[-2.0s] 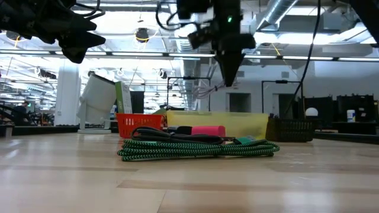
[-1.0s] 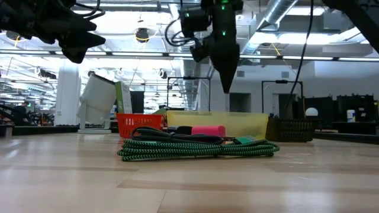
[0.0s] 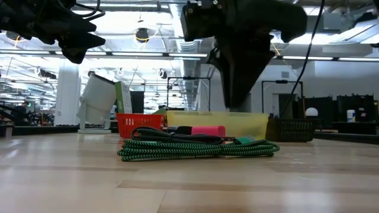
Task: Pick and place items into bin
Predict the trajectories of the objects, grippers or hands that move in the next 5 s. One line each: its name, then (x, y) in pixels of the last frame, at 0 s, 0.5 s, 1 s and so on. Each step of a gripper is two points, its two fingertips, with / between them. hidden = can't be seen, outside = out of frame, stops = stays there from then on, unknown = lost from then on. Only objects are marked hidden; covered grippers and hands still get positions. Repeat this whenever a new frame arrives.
green braided cable: (198, 149) (198, 149) (198, 149) (198, 149) (198, 149) (198, 149) (196, 149) (209, 149) (228, 139) (216, 109) (205, 78)
robot's right gripper: (235, 107)/(230, 107) (239, 109)/(233, 110) (237, 108)/(232, 109) (235, 108)/(231, 110) (248, 108)/(238, 112) (260, 131)/(245, 130) (268, 159)/(253, 153) (272, 157)/(270, 157) (321, 154)/(317, 155) (283, 82)/(281, 84) (244, 59)/(243, 60)

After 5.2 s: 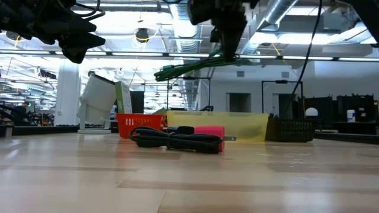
robot's left gripper: (105, 40)/(97, 28) (105, 40)/(97, 28) (105, 40)/(97, 28) (107, 31)/(99, 20) (117, 6)/outside (124, 21)/(112, 9) (137, 86)/(126, 82) (148, 124)/(135, 127) (152, 122)/(140, 126) (152, 124)/(139, 127) (153, 140)/(140, 144)
robot's right gripper: (230, 61)/(230, 61) (228, 77)/(228, 77) (226, 77)/(227, 79) (227, 62)/(227, 65) (209, 58)/(207, 62) (225, 72)/(224, 78) (258, 67)/(256, 71) (284, 55)/(281, 60) stops

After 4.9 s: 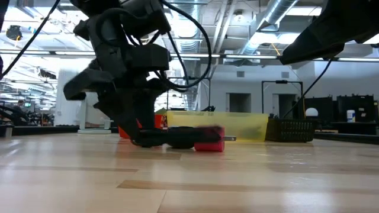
black bundled cable: (176, 137) (172, 136) (178, 94) (203, 44) (200, 67) (195, 94) hidden hidden hidden hidden hidden
robot's left gripper: (152, 138)/(139, 142) (142, 144)/(131, 147) (131, 118)/(129, 119) (179, 44)/(178, 44) (179, 71)/(178, 71) (178, 91)/(176, 92) (175, 86)/(172, 90) (171, 83)/(166, 87) (164, 82)/(160, 85) (175, 45)/(175, 44) (144, 26)/(143, 20)
robot's right gripper: (285, 56)/(281, 61) (285, 56)/(281, 61) (285, 56)/(281, 62) (285, 57)/(282, 62) (286, 60)/(283, 64) (287, 63)/(284, 67) (286, 63)/(283, 68) (266, 112)/(266, 114) (239, 109)/(242, 114) (238, 105)/(240, 109) (227, 98)/(233, 103)

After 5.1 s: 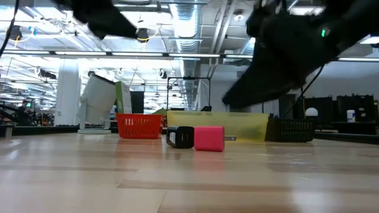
pink wall charger: (210, 138) (210, 138) (210, 138) (210, 138) (210, 138) (210, 138) (203, 138) (199, 138) stops
robot's left gripper: (139, 36)/(138, 30) (126, 50)/(124, 44) (124, 48)/(121, 42) (124, 48)/(121, 42) (123, 48)/(120, 42) (122, 48)/(119, 42) (118, 45)/(113, 38) (117, 46)/(112, 38) (115, 44)/(109, 36) stops
robot's right gripper: (224, 103)/(231, 107) (212, 134)/(223, 131) (205, 135)/(214, 132) (203, 139)/(211, 137) (203, 138)/(212, 138) (205, 139)/(211, 139) (201, 134)/(205, 135) (199, 113)/(204, 115) (196, 104)/(202, 110) (192, 107)/(205, 113) (193, 105)/(206, 112)

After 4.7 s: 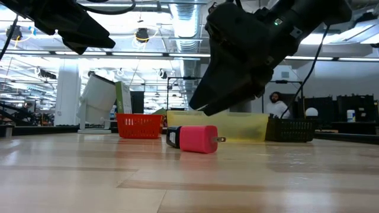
pink wall charger: (200, 139) (200, 139) (200, 139) (200, 139) (199, 139) (198, 138) (198, 138) (214, 125) (242, 103) (273, 83) (282, 90)
robot's right gripper: (193, 106)/(206, 113) (190, 114)/(204, 118) (189, 122)/(203, 124) (189, 125)/(202, 128) (194, 135)/(206, 136) (196, 136)/(204, 138) (197, 137)/(205, 139) (204, 136)/(209, 139) (240, 104)/(242, 107) (276, 78)/(279, 79) (282, 83)/(286, 82)

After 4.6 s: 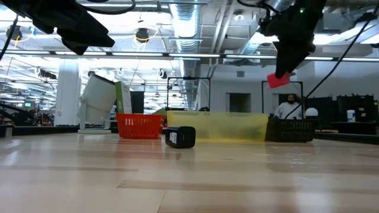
pink wall charger: (280, 79) (283, 92) (286, 105) (289, 120) (292, 128) (294, 133) stops
robot's left gripper: (114, 42)/(108, 33) (115, 40)/(109, 31) (115, 40)/(109, 30) (115, 40)/(109, 30) (114, 41)/(108, 32) (113, 44)/(107, 36) (116, 47)/(111, 40) (124, 77)/(118, 76) (113, 78)/(99, 77) (114, 78)/(99, 79) (126, 84)/(109, 88)
robot's right gripper: (278, 77)/(282, 77) (282, 86)/(287, 85) (284, 104)/(289, 102) (284, 108)/(289, 105) (288, 107)/(292, 105) (292, 102)/(293, 100) (278, 84)/(278, 85) (265, 47)/(269, 56) (248, 98)/(258, 103) (252, 103)/(260, 108) (252, 104)/(260, 108)

